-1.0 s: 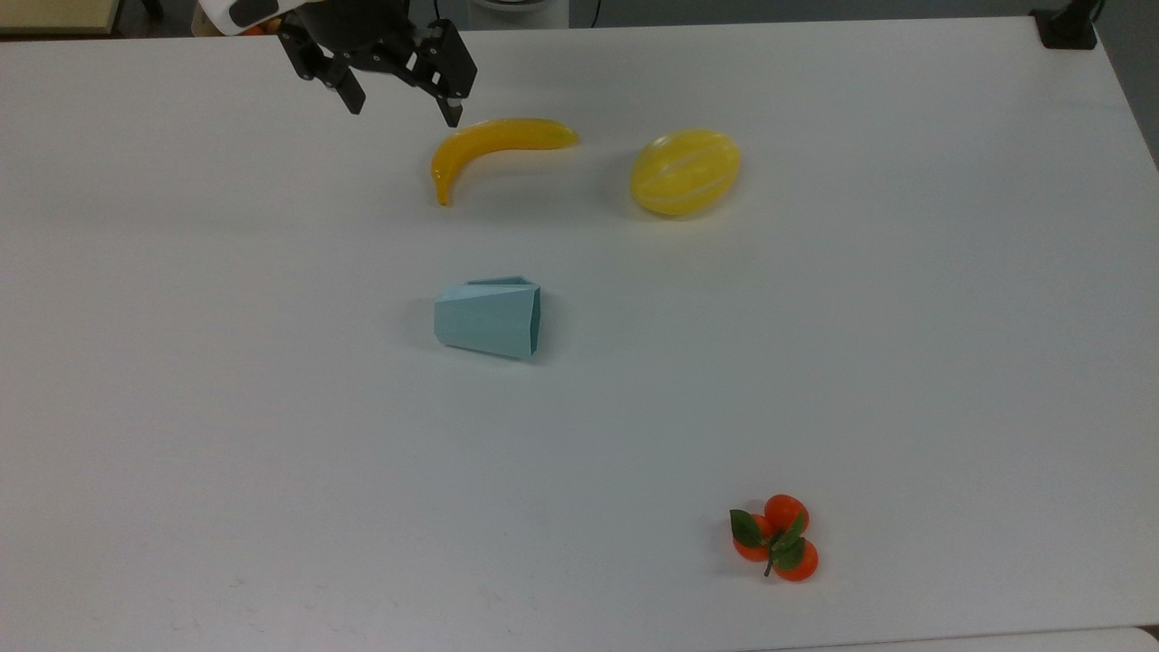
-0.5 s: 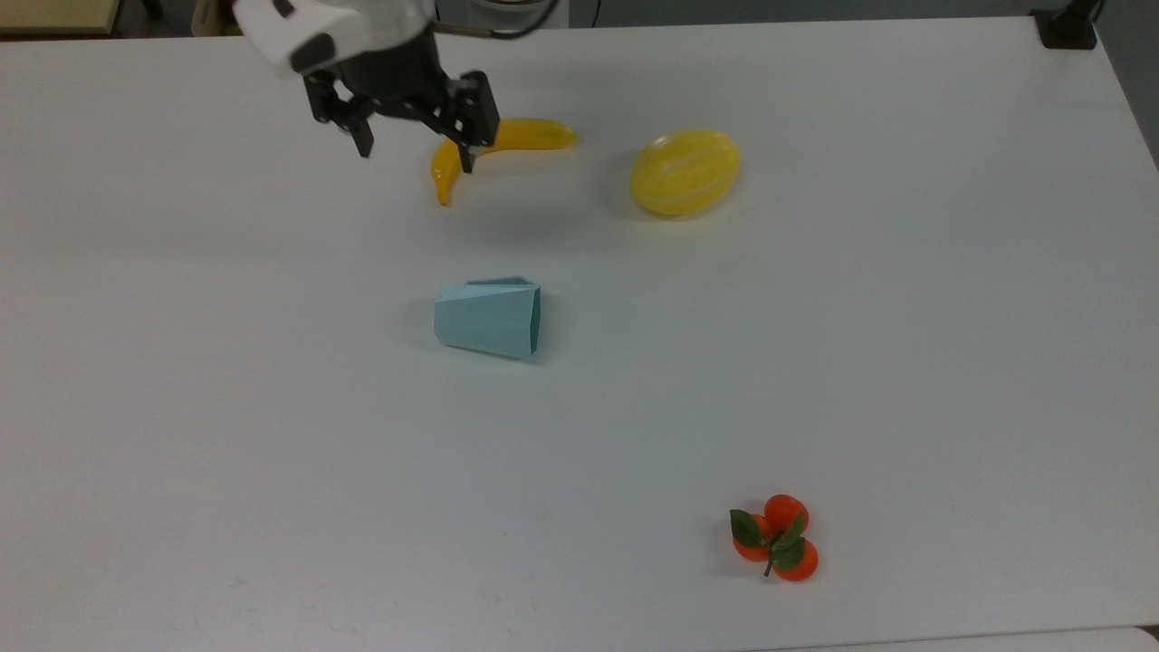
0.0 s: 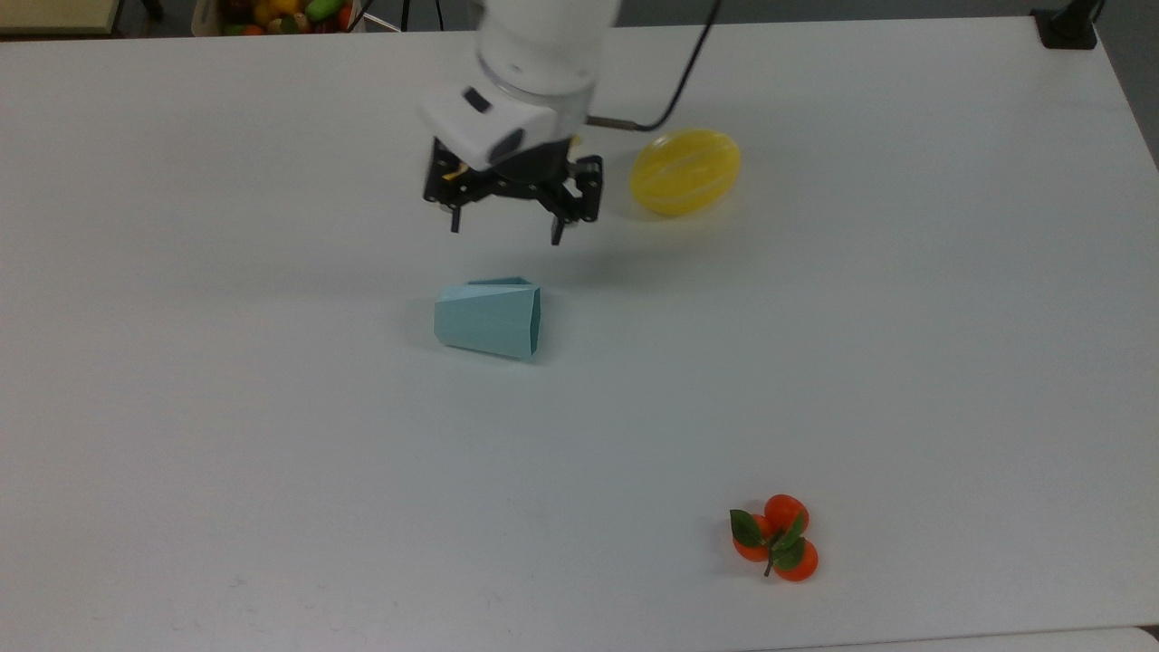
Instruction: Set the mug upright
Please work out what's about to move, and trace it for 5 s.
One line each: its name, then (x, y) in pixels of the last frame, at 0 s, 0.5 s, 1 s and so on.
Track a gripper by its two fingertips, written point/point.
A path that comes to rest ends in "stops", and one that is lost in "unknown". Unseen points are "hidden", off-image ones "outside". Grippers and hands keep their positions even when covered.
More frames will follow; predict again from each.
light blue faceted mug: (489, 319) (489, 319) (489, 319) (472, 319) (472, 317) (489, 310) (480, 330) (467, 350) (467, 350) (471, 335) (473, 328)
gripper: (459, 227)/(550, 239) (481, 279)/(560, 292) (470, 294)/(540, 312) (483, 307)/(507, 313) (477, 305)/(495, 310) (450, 291)/(453, 292) (436, 319)/(439, 320) (423, 339)/(427, 340) (427, 339)/(430, 340) (429, 326)/(433, 327) (431, 320)/(434, 321)

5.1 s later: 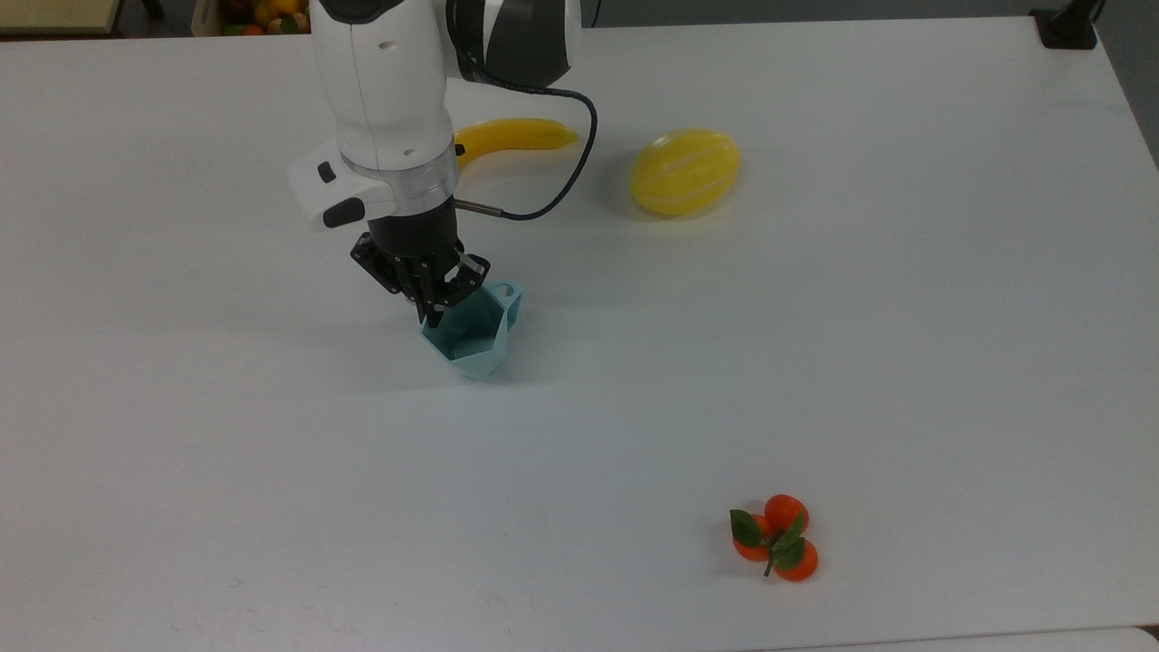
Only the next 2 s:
light blue faceted mug: (473, 328) (473, 315) (471, 269) (462, 246) (453, 246)
gripper: (431, 320)/(434, 321) (431, 310)/(435, 311) (433, 260)/(436, 261) (416, 243)/(420, 244) (403, 238)/(406, 239)

